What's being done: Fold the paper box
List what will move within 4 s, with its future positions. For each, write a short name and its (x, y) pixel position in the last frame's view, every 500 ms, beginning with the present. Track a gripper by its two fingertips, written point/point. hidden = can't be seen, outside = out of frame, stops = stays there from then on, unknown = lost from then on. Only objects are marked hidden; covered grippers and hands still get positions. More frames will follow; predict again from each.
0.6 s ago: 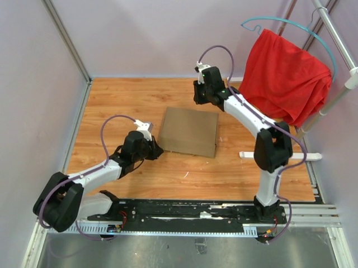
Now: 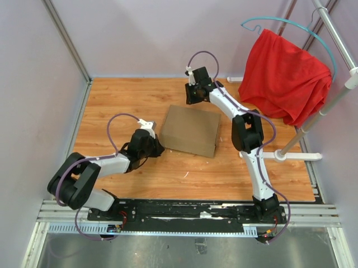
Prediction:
brown cardboard box: (190, 131) (190, 137) (190, 142) (193, 146) (193, 148) (189, 148) (185, 147) stops
robot's left gripper: (164, 148)/(164, 148) (168, 146)/(168, 146) (161, 152)/(162, 152) (163, 161)/(163, 161) (193, 174)/(193, 174) (202, 176)/(202, 176) (203, 166)/(204, 166) (200, 168)/(202, 168) (192, 155)/(198, 157)
robot's right gripper: (187, 103)/(190, 103) (185, 113)/(187, 112) (185, 120)/(187, 119) (205, 120)/(208, 119) (217, 136)/(220, 135) (213, 135)/(216, 135) (195, 126)/(198, 126) (195, 126)/(204, 124) (202, 120)/(220, 116)

